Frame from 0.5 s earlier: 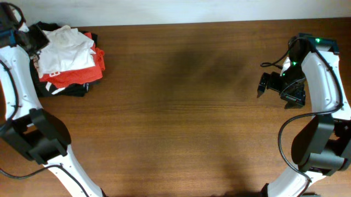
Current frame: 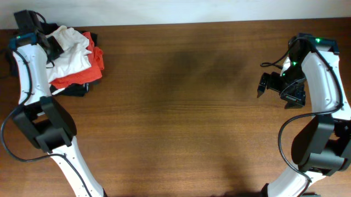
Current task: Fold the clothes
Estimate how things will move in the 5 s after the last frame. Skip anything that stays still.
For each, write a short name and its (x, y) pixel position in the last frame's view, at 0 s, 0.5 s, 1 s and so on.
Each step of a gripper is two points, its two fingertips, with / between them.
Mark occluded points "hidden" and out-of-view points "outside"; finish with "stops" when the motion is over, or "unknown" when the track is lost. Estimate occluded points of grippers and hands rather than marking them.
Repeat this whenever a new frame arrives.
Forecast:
robot's left gripper: (51, 57)/(54, 55) (41, 53)/(65, 37) (93, 83)/(124, 79) (114, 86)/(146, 95) (100, 100)/(132, 113) (89, 114)/(122, 122) (94, 123)/(124, 126) stops
robot's right gripper: (258, 96)/(284, 107) (258, 96)/(284, 107) (258, 96)/(284, 107) (258, 96)/(284, 107) (258, 96)/(284, 107) (258, 96)/(284, 107) (258, 96)/(284, 107) (258, 96)/(284, 107) (261, 90)/(290, 100) (257, 90)/(288, 94) (238, 119)/(263, 112)

